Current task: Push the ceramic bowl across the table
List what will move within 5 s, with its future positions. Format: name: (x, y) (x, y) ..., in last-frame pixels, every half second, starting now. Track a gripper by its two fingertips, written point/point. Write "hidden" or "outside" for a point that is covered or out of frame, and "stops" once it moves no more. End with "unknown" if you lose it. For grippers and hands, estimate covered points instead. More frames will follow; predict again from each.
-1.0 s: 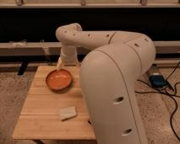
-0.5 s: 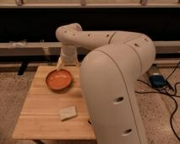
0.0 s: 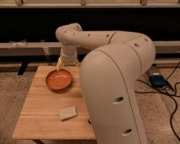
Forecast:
robot's right gripper: (59, 71)/(78, 67) (59, 71)/(78, 67) (59, 71)/(78, 67) (59, 71)/(78, 67) (51, 71)/(69, 66) (44, 77)/(61, 70) (46, 82)/(61, 75) (48, 83)/(63, 76) (51, 84)/(66, 78) (51, 87)/(66, 79) (51, 93)/(65, 83)

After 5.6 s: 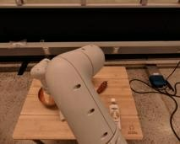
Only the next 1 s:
orange ceramic bowl: (52, 95) (50, 103) (49, 106)
robot's right gripper: (48, 104)/(60, 91) (46, 113)/(54, 96) (43, 117)/(49, 99)

